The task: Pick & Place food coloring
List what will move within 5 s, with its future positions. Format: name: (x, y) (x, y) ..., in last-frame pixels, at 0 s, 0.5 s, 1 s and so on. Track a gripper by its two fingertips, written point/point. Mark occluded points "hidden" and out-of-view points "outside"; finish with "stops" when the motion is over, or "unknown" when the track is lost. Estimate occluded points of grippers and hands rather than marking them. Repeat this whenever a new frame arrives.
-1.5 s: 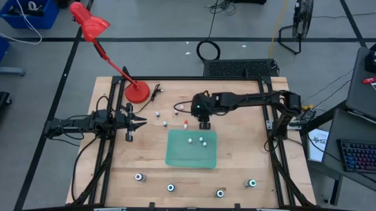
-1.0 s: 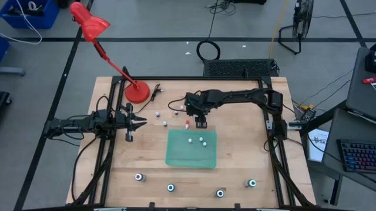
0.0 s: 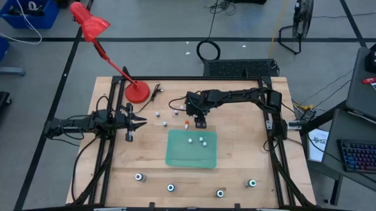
robot's right gripper: (195, 119)/(195, 113) (195, 118)/(195, 113) (196, 116)/(195, 112) (197, 117)/(197, 114) (196, 117)/(196, 113) (196, 116)/(196, 114) (194, 116)/(193, 114) (192, 144)/(192, 142) (201, 154)/(201, 152) (204, 157)/(203, 152) (200, 154)/(199, 147)

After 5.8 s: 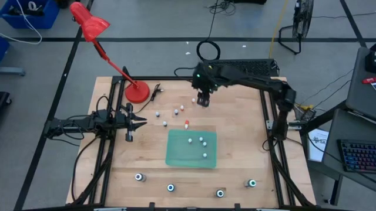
robot's right gripper: (199, 94)/(201, 88) (202, 103)/(203, 97) (202, 104)/(203, 99) (200, 105)/(202, 100) (200, 106)/(201, 101) (200, 106)/(202, 101) (201, 105)/(202, 102) (201, 104)/(202, 103) (197, 109)/(197, 108) (200, 141)/(200, 140) (207, 141)/(207, 139)

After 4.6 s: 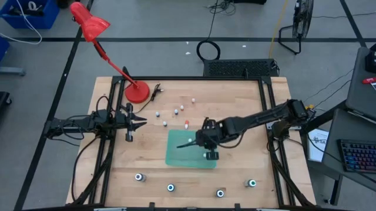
robot's right gripper: (203, 142)/(203, 141) (207, 139)/(207, 138) (205, 139)/(205, 138) (205, 141)/(205, 138) (205, 140)/(205, 137) (206, 125)/(207, 121) (199, 99)/(200, 92) (196, 99)/(197, 93) (194, 103)/(194, 98) stops

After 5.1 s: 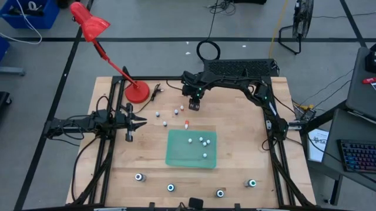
robot's right gripper: (192, 102)/(192, 98) (194, 102)/(195, 99) (194, 102)/(195, 99) (192, 102)/(194, 97) (191, 101)/(192, 97) (192, 99)/(192, 98) (190, 110)/(190, 108) (194, 146)/(193, 144) (192, 150)/(191, 148) (193, 152)/(193, 150) (194, 153)/(193, 149)

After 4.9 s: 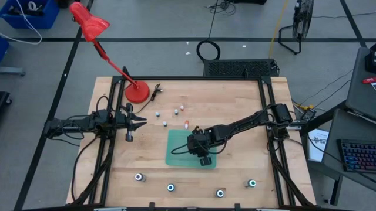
robot's left gripper: (147, 120)/(147, 122) (147, 120)/(148, 122) (147, 120)/(147, 122) (147, 120)/(147, 122) (147, 120)/(147, 122) (146, 118)/(146, 121) (143, 113)/(143, 116) (145, 104)/(146, 106) (170, 112)/(171, 115) (178, 120)/(179, 122) (183, 126)/(183, 128)
robot's right gripper: (194, 153)/(193, 149) (195, 152)/(194, 146) (213, 132)/(212, 126) (235, 121)/(237, 116) (232, 117)/(234, 112) stops

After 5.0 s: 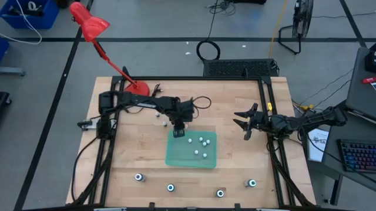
red food coloring bottle: (186, 125) hidden hidden (194, 119) (194, 118) (194, 117) (194, 117) (194, 117) (197, 113) (199, 110) (200, 110)
robot's left gripper: (183, 126)/(183, 128) (191, 124)/(191, 126) (201, 115)/(201, 117) (191, 108)/(192, 112) (191, 112)/(193, 121) (191, 115)/(193, 122) (192, 117)/(192, 119) (192, 116)/(192, 117) (196, 112)/(196, 112) stops

